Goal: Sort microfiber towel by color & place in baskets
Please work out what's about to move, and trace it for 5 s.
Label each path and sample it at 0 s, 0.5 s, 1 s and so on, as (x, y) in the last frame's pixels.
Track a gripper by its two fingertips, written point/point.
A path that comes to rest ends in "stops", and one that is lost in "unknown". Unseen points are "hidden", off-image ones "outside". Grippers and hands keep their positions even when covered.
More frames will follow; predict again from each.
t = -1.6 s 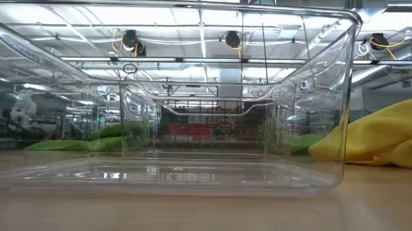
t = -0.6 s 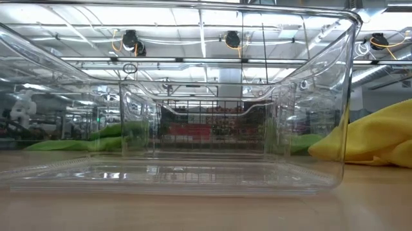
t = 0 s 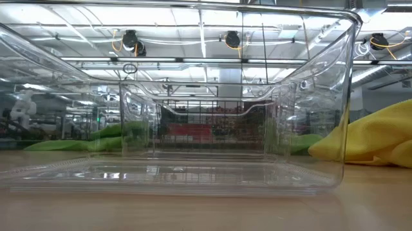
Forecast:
yellow microfiber towel: hidden hidden hidden (225, 49) (223, 13) (222, 7) (230, 8) hidden hidden hidden hidden
robot's left gripper: outside outside (259, 13)/(262, 9) outside outside outside outside outside outside stops

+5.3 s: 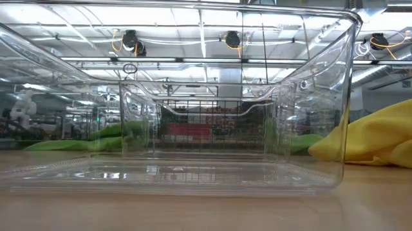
yellow microfiber towel: hidden hidden hidden hidden (131, 34) (143, 53) (162, 83) (208, 100) (252, 109) (284, 122) (314, 135)
clear plastic bin: (176, 104) (176, 104) (176, 104) (176, 104) (176, 104) (182, 104) (191, 105) (240, 105) (280, 105) (286, 105) (296, 105)
robot's right gripper: outside outside outside outside outside (183, 19)/(183, 18) (201, 57)/(192, 45) (248, 87)/(221, 71) (294, 107)/(261, 95) (333, 109)/(284, 100) (366, 98)/(322, 95)

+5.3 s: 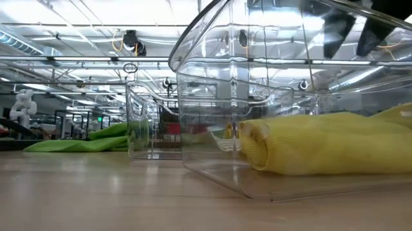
yellow microfiber towel: (332, 144) (329, 144) (285, 144) (254, 141) (233, 138) (231, 144) stops
yellow microfiber towel: (381, 139) (381, 139) (381, 139) (381, 139) (381, 139) (381, 139) (374, 117) (364, 90) (355, 63) (326, 28) (308, 7)
clear plastic bin: (303, 105) (299, 105) (261, 104) (232, 98) (211, 93) (201, 101) stops
robot's right gripper: (359, 58)/(330, 60) (406, 86)/(402, 86) (379, 78)/(378, 78) (354, 77)/(354, 77) (371, 75)/(371, 75) outside outside outside outside outside outside

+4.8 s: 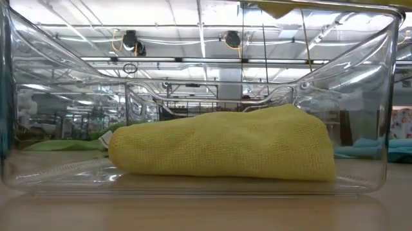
yellow microfiber towel: (306, 5) (312, 10) (344, 13) (402, 29) hidden hidden hidden hidden hidden hidden hidden

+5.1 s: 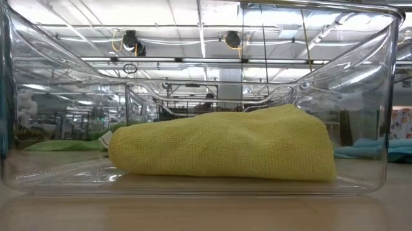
yellow microfiber towel: hidden hidden hidden hidden hidden hidden hidden hidden hidden (274, 56) (247, 74)
robot's right gripper: outside outside outside outside outside outside outside outside outside (259, 15)/(259, 15) (241, 75)/(240, 76)

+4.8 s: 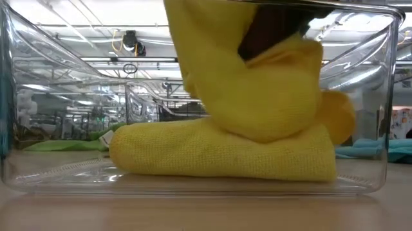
yellow microfiber towel: (256, 72) (233, 78) (209, 85) (191, 99) (186, 119) stops
robot's right gripper: (247, 56)/(247, 57) (232, 75)/(229, 81) outside/(225, 30) (186, 19)/(186, 29) (179, 92)/(180, 93) (237, 22)/(237, 24) outside outside outside outside outside

